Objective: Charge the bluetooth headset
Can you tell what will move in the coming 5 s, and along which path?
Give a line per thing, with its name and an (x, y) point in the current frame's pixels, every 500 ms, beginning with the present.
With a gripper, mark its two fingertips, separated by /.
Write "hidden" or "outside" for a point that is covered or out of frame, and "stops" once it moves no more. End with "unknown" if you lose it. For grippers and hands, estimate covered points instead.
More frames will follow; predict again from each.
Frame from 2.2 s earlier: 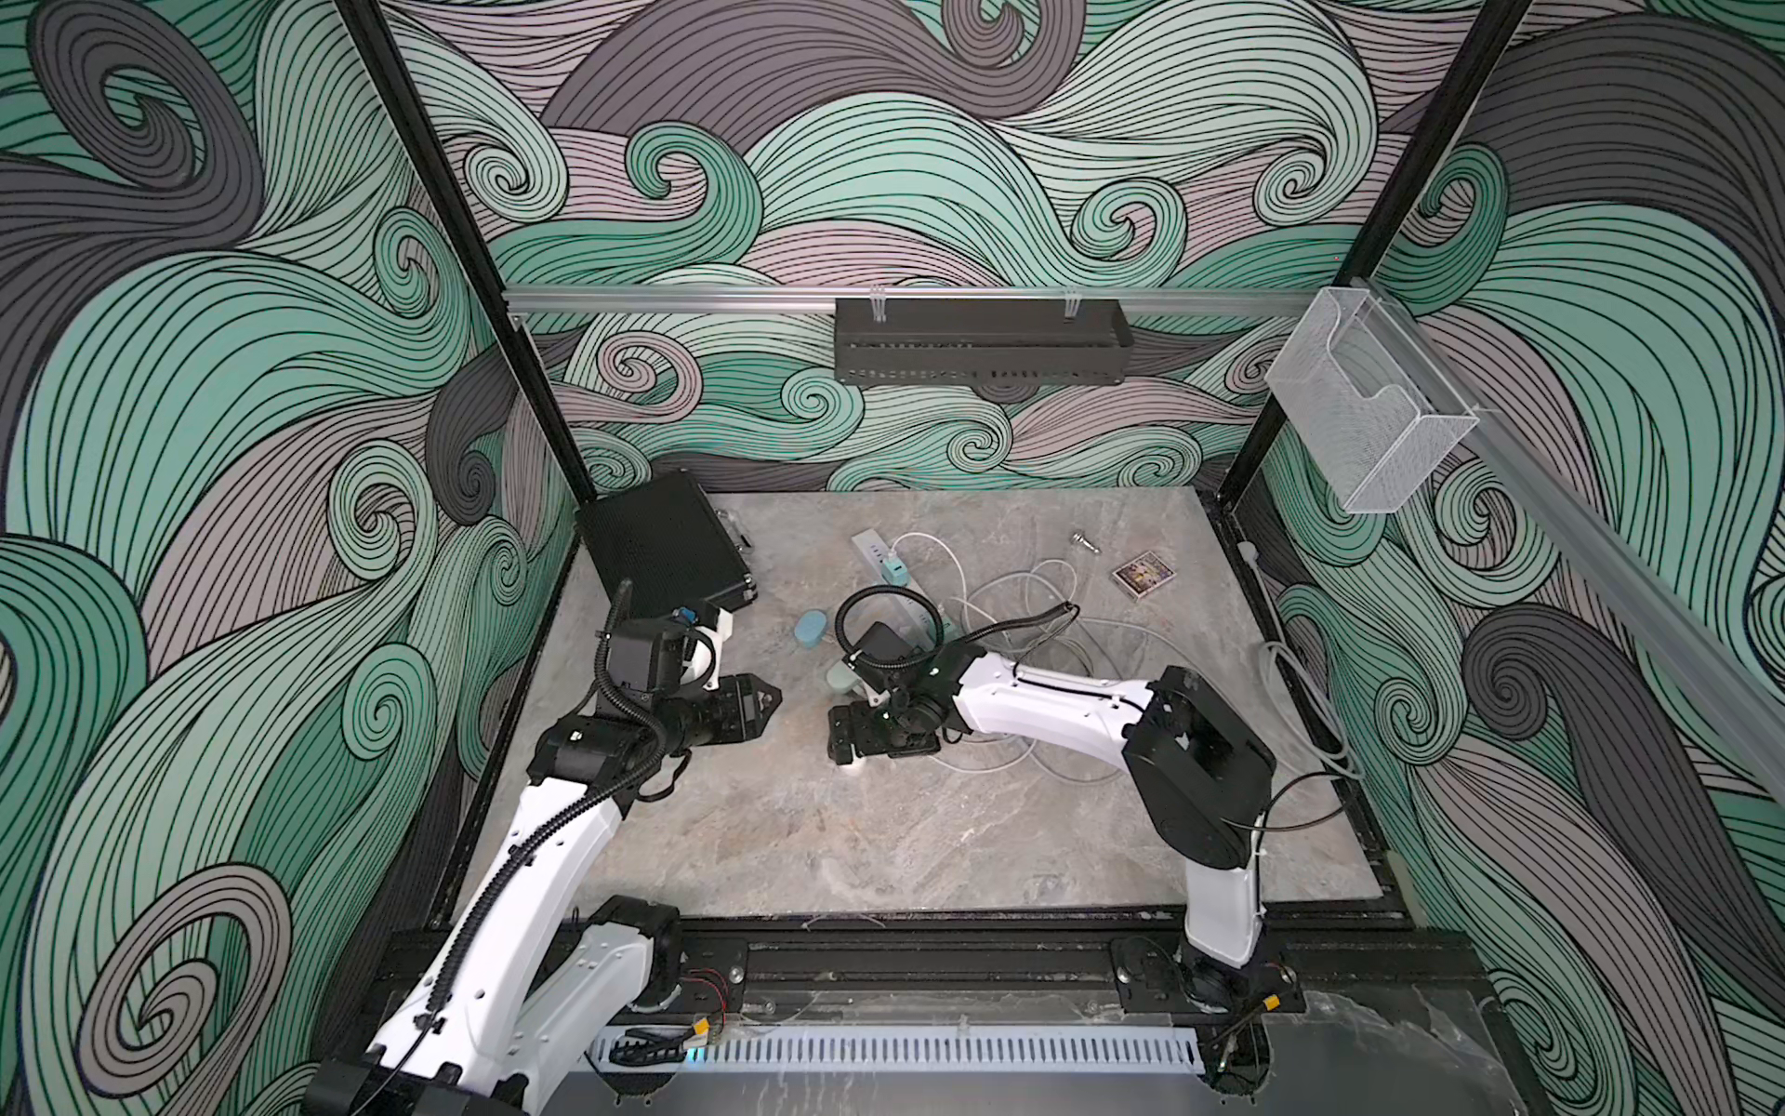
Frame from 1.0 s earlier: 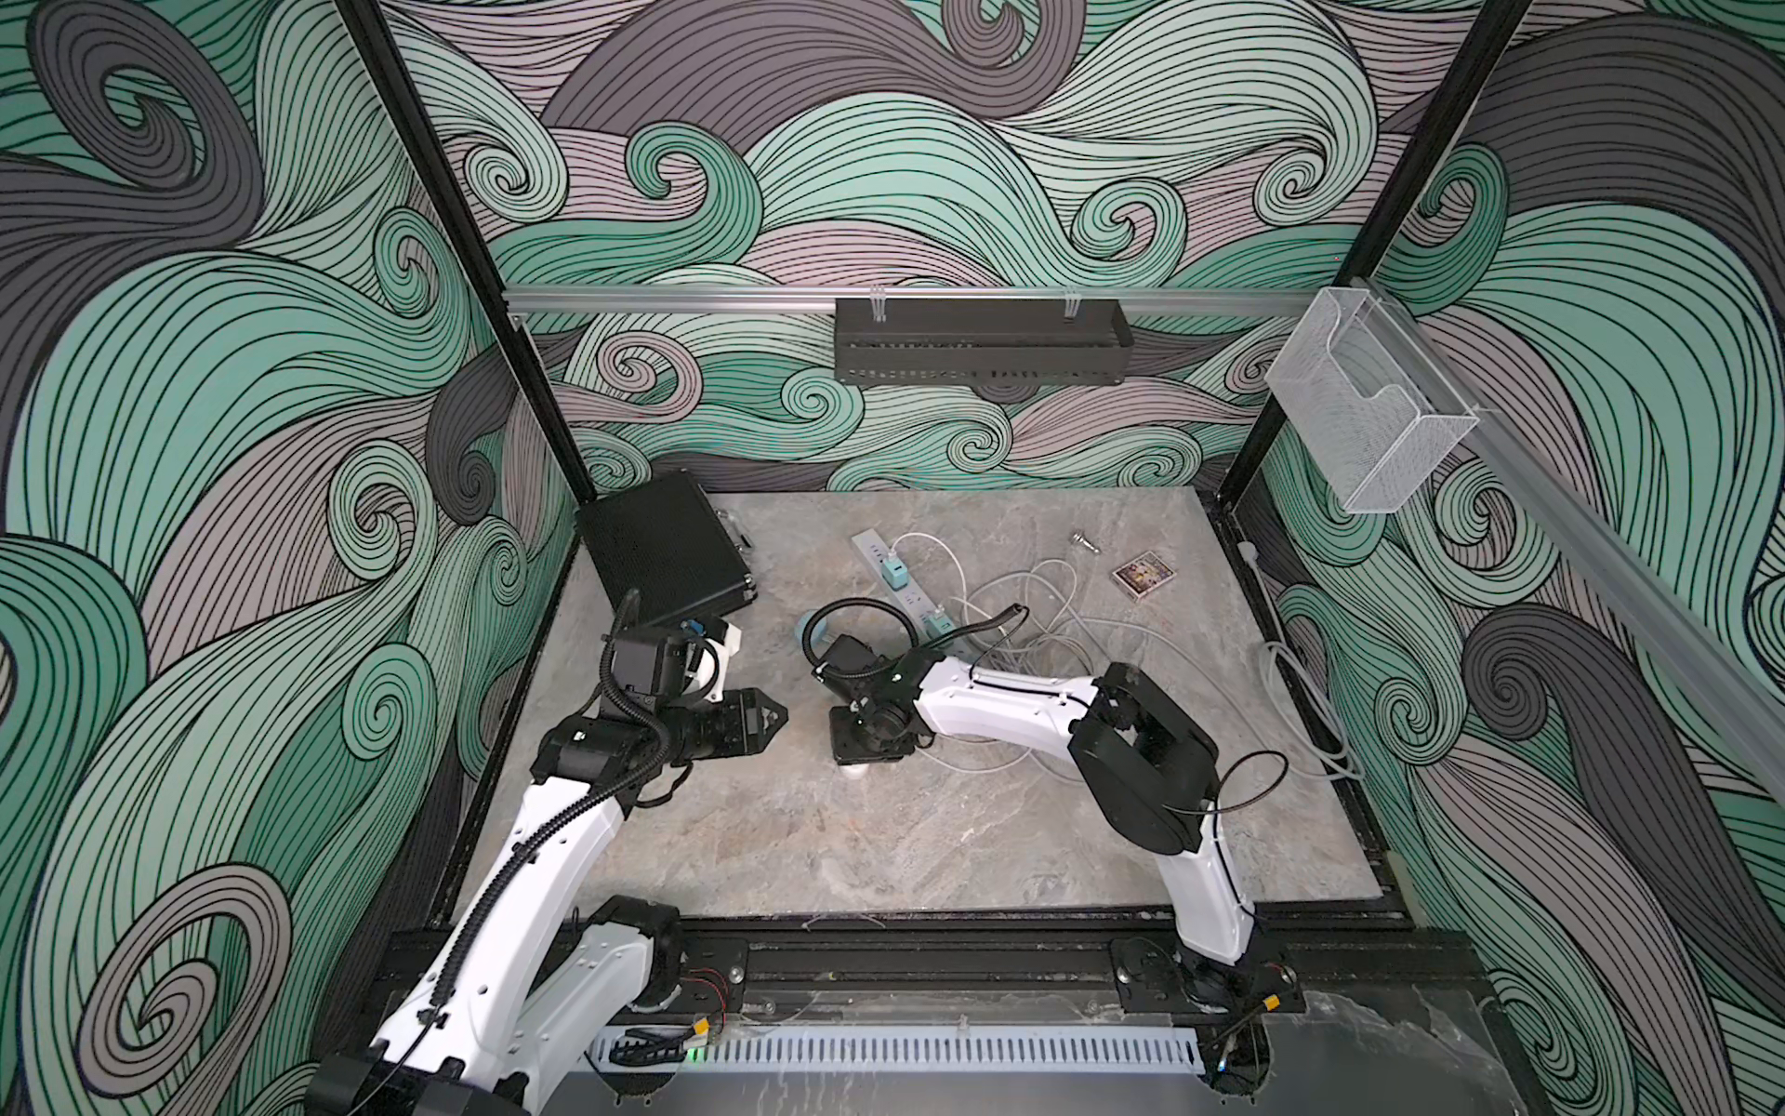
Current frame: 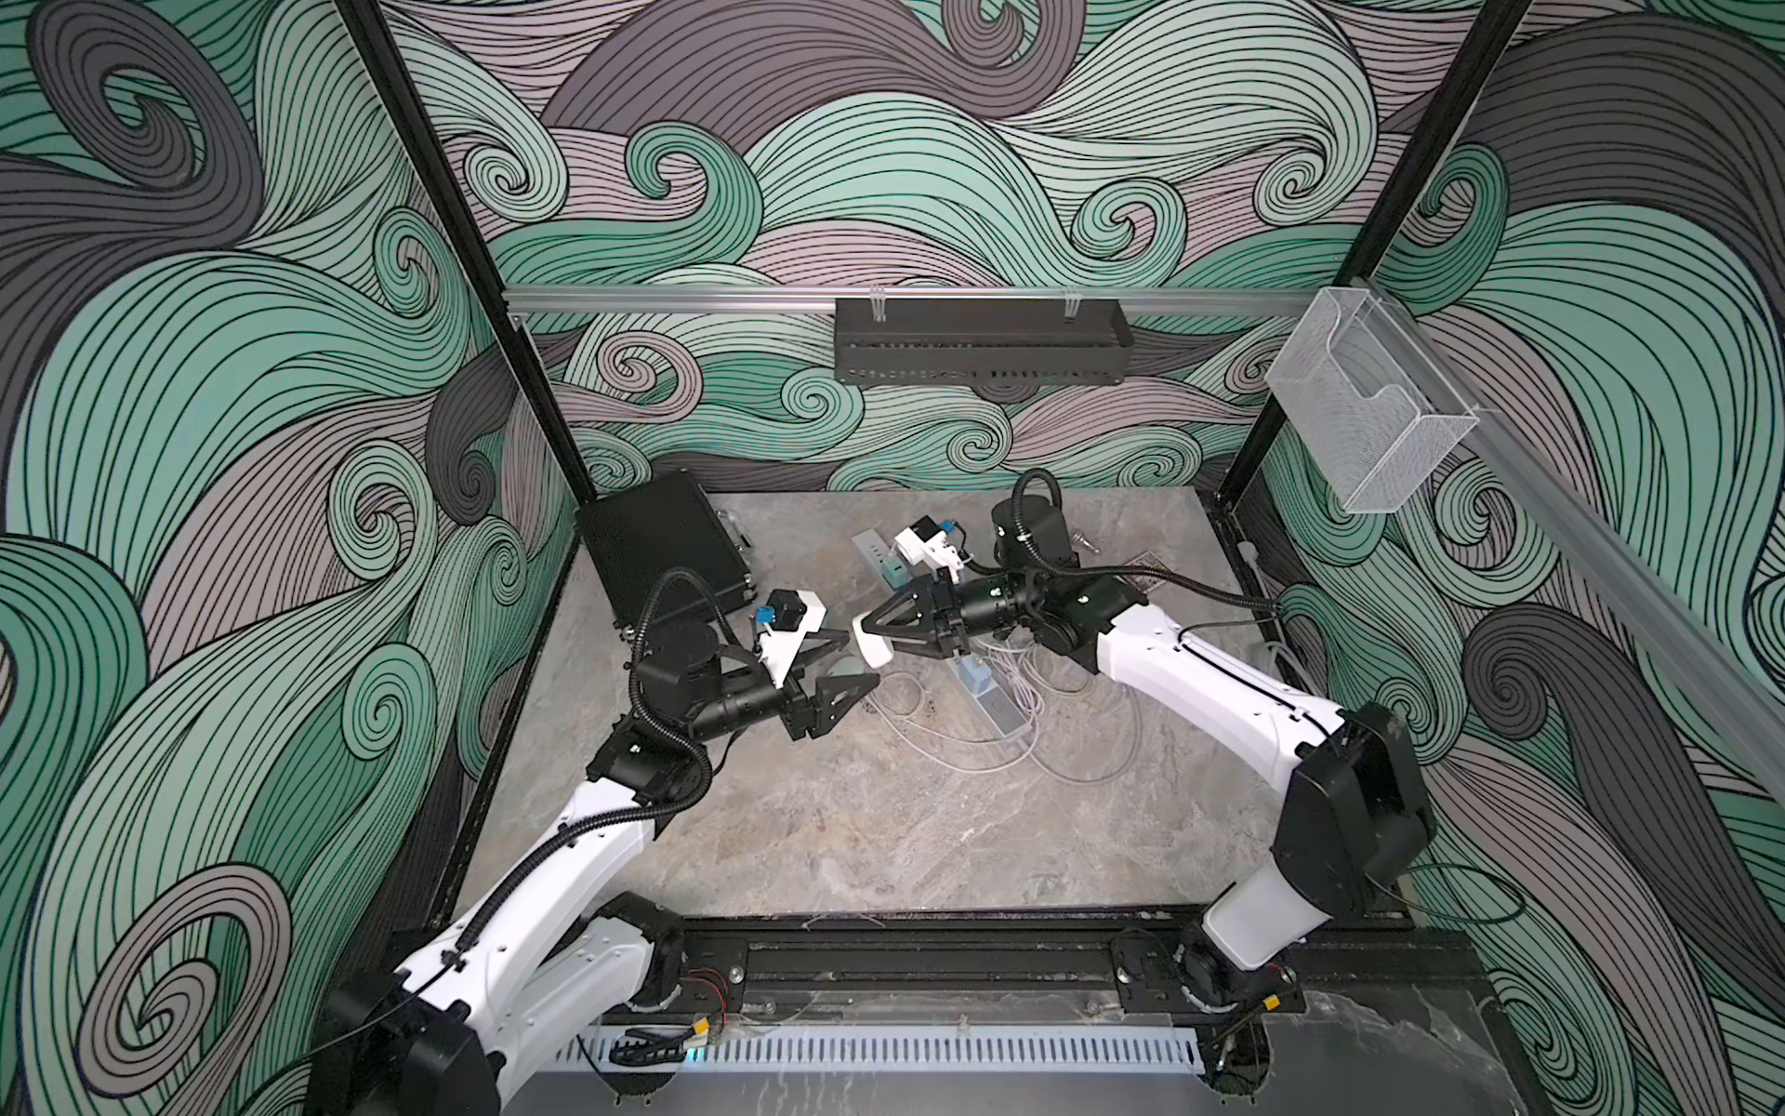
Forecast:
robot's left gripper: (847, 636)/(875, 676) (857, 606)/(886, 654) (865, 588)/(894, 638) (870, 592)/(893, 633) (875, 597)/(895, 641) (890, 606)/(904, 653) (901, 617)/(914, 664) (899, 621)/(913, 667) (895, 609)/(913, 662) (880, 598)/(902, 657) (890, 590)/(911, 651)
robot's right gripper: (865, 627)/(872, 639) (866, 608)/(869, 622) (865, 603)/(867, 617) (866, 600)/(867, 616) (914, 587)/(925, 604) (914, 626)/(938, 631) (892, 635)/(916, 640) (897, 639)/(908, 642) (902, 629)/(910, 634) (907, 617)/(912, 624) (905, 613)/(908, 621)

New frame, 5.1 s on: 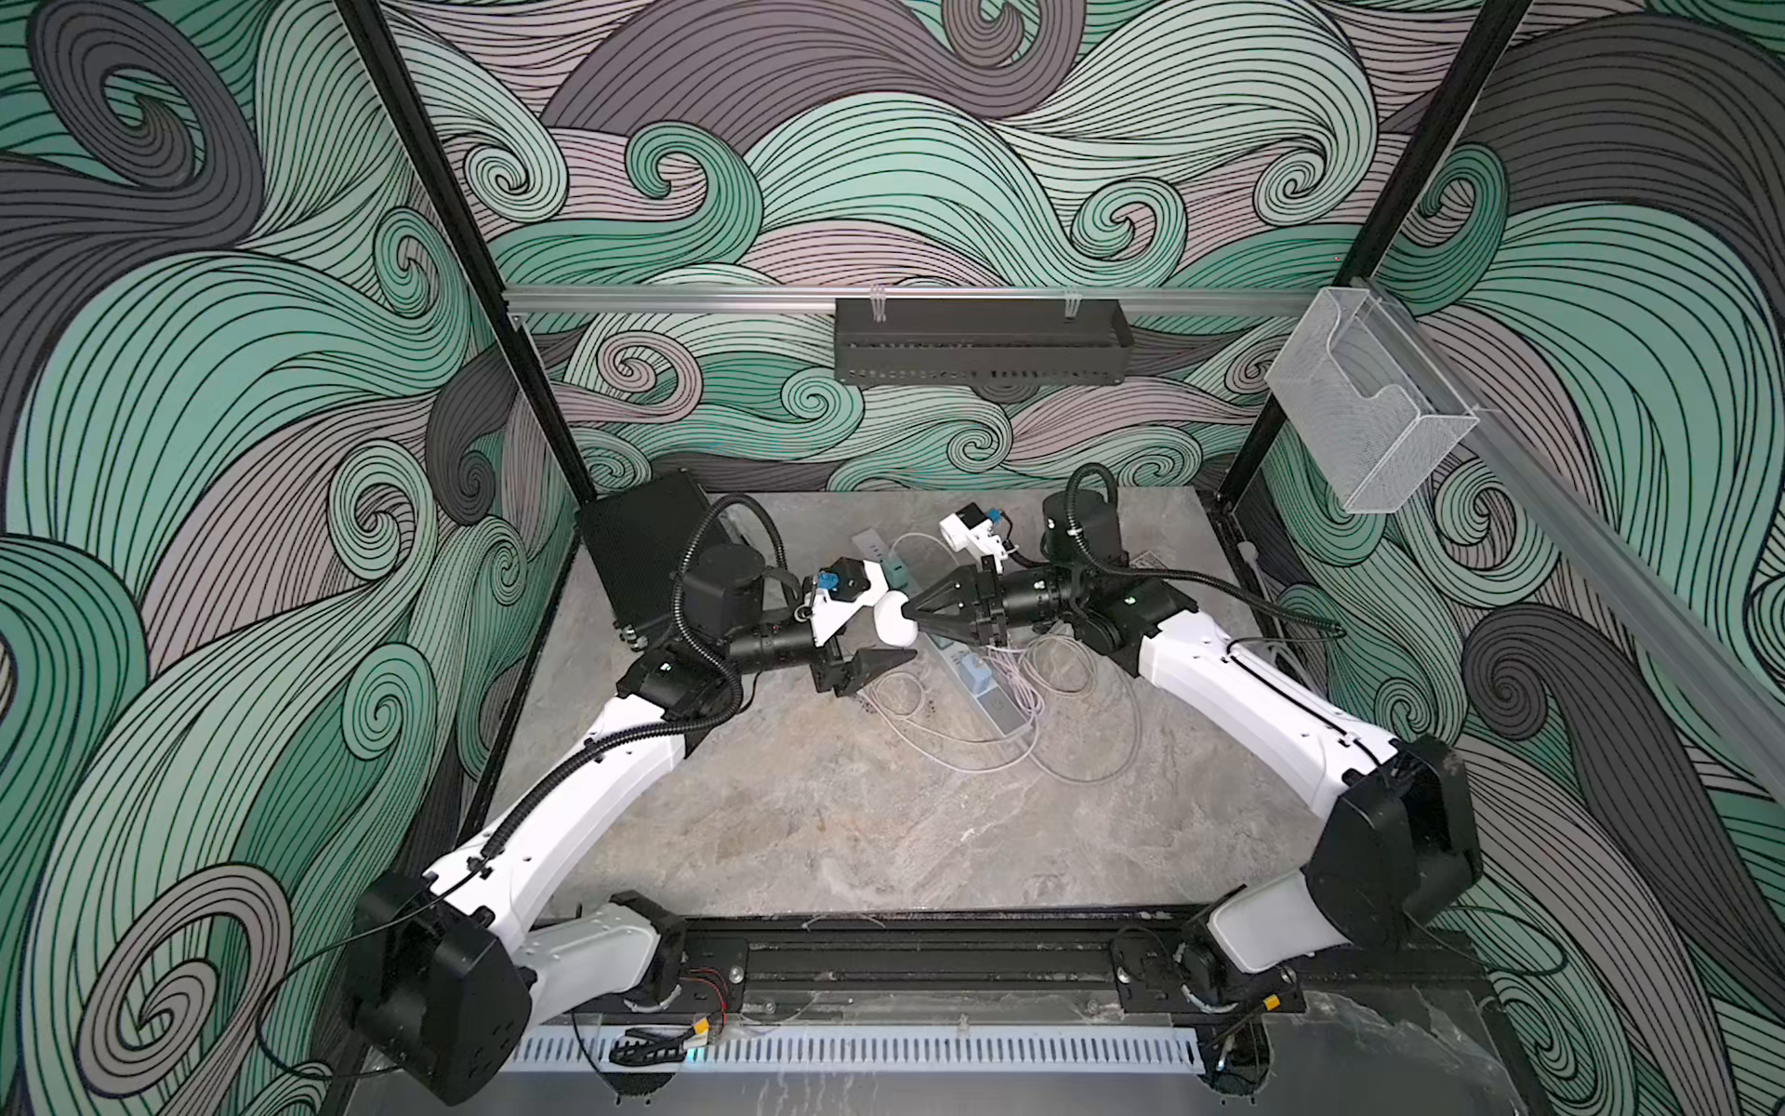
white earbud case: (895, 619) (895, 619) (876, 628) (856, 657) stops
robot's left gripper: (891, 592)/(912, 650) (894, 600)/(910, 644) (870, 611)/(891, 650) (849, 646)/(874, 676) stops
robot's right gripper: (904, 612)/(908, 620) (903, 608)/(909, 624) (998, 585)/(1019, 604) (1063, 631)/(1087, 641) (1052, 644)/(1066, 647) (1022, 623)/(1033, 626) (1002, 633)/(1014, 636) (1000, 632)/(1007, 634) (1000, 632)/(1007, 635) (1001, 641)/(1008, 643) (1010, 629)/(1012, 630)

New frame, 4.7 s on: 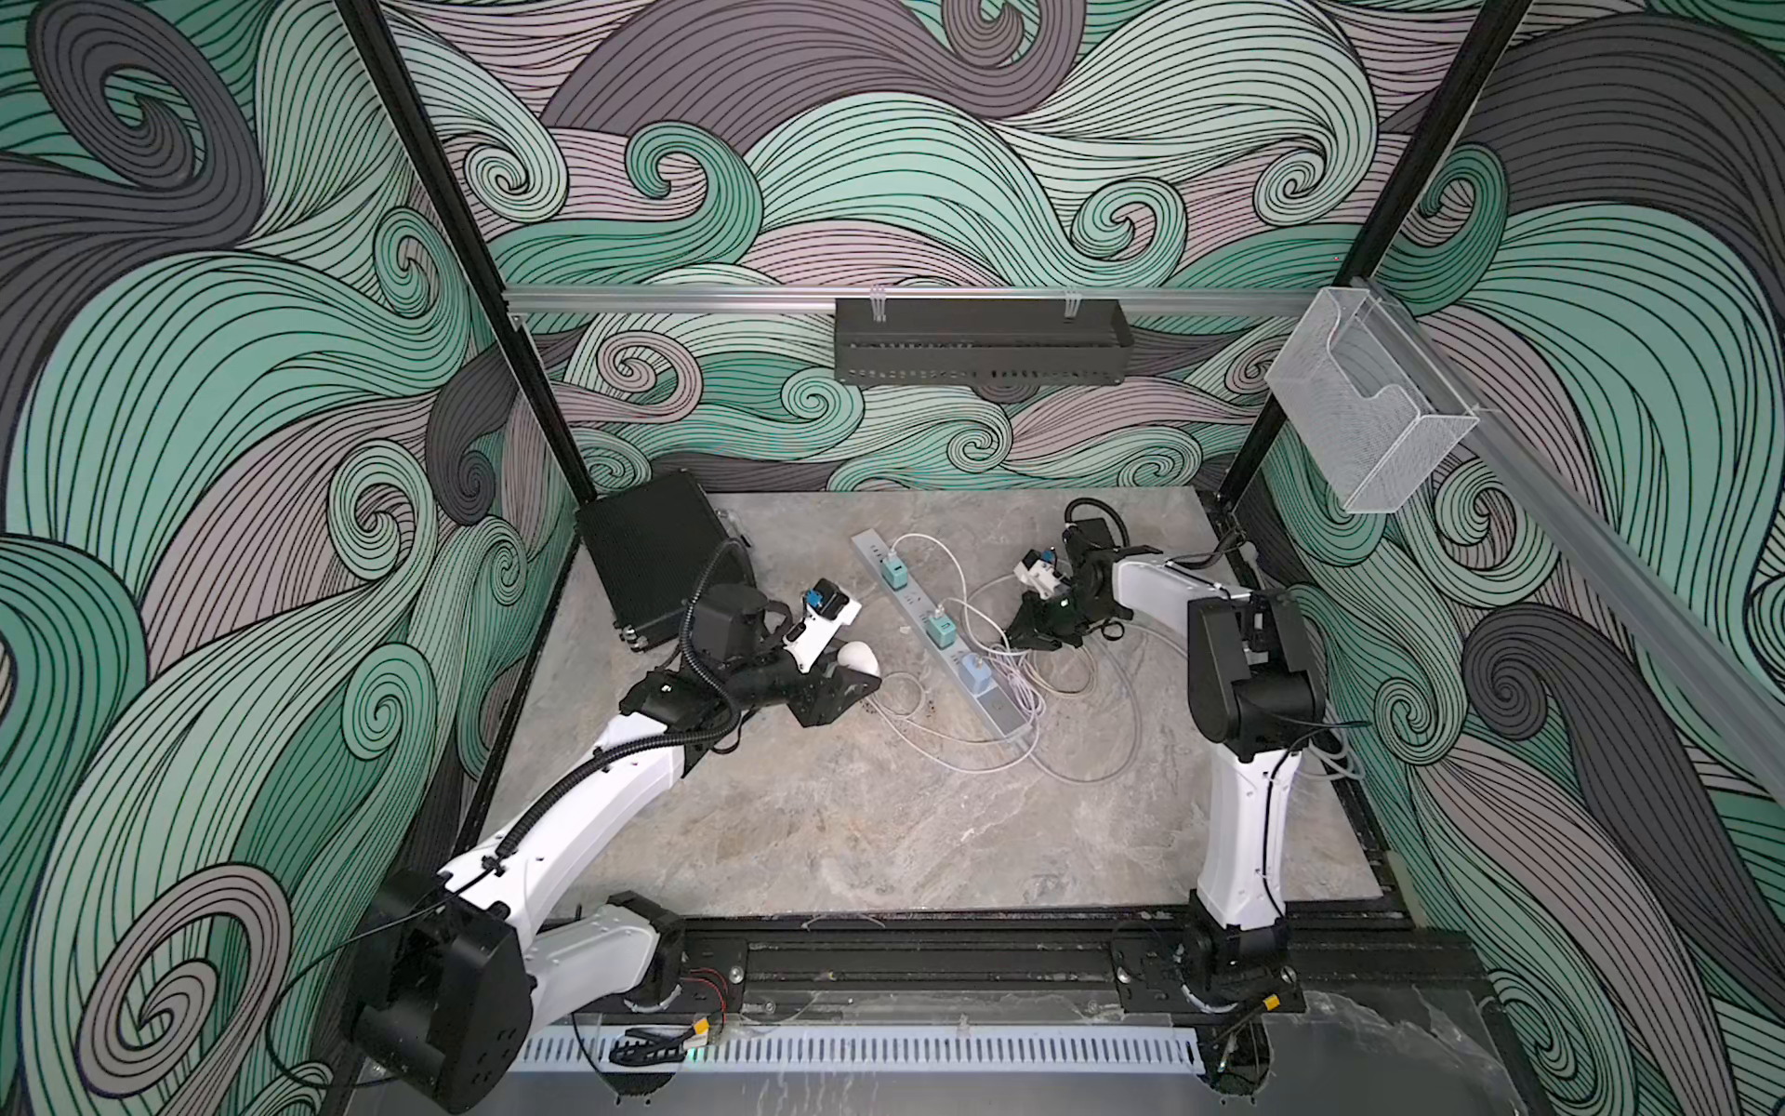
white earbud case: (856, 661) (855, 658) (870, 652) (890, 653) (899, 664) (904, 675) (909, 684) (912, 693) stops
white charging cable: (1010, 678) (1015, 675) (1016, 687) (1010, 708) (1003, 716) stops
robot's left gripper: (850, 651)/(875, 679) (849, 648)/(874, 678) (867, 638)/(883, 679) (899, 627)/(903, 674) (907, 643)/(903, 693) (913, 651)/(905, 702) (924, 664)/(913, 715) (926, 668)/(914, 719) (927, 677)/(914, 728) stops
robot's right gripper: (1002, 642)/(1006, 643) (1026, 603)/(1028, 603) (1013, 647)/(1015, 647) (981, 689)/(981, 688) (962, 692)/(962, 692) (948, 716)/(949, 717) stops

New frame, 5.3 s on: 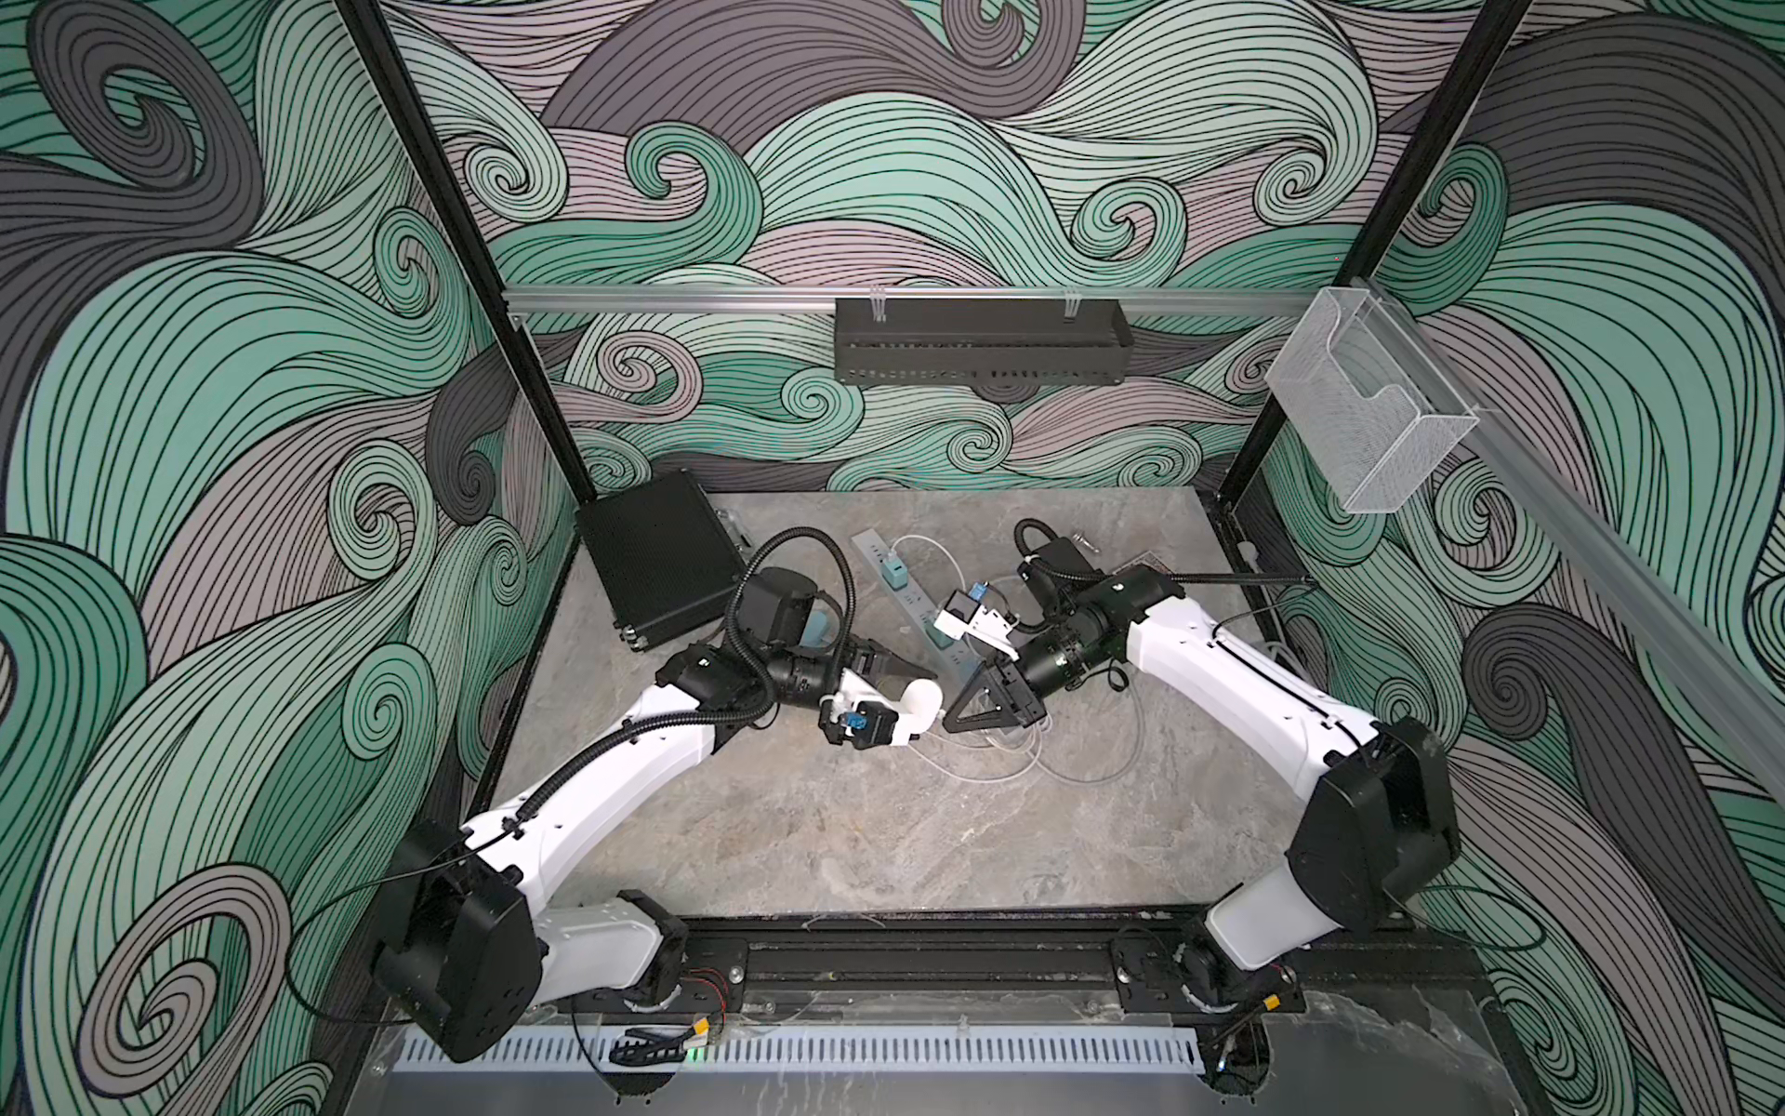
white earbud case: (920, 706) (920, 704) (918, 701) (900, 680) (887, 720) (909, 725) stops
robot's left gripper: (936, 682)/(920, 732) (939, 676)/(925, 726) (932, 671)/(921, 721) (904, 655)/(901, 704) (890, 701)/(893, 744) (909, 710)/(914, 751) (920, 711)/(924, 750) (920, 707)/(928, 757) (863, 652)/(892, 719) (701, 608)/(766, 622) (644, 654)/(709, 648)
robot's right gripper: (944, 727)/(945, 725) (944, 717)/(944, 716) (940, 715)/(941, 713) (955, 706)/(958, 683) (1006, 638)/(1033, 630) (1030, 633)/(1060, 636) (1051, 630)/(1083, 634) (1066, 636)/(1102, 642) (1089, 629)/(1133, 633) (1148, 643)/(1211, 653) (1131, 638)/(1191, 648)

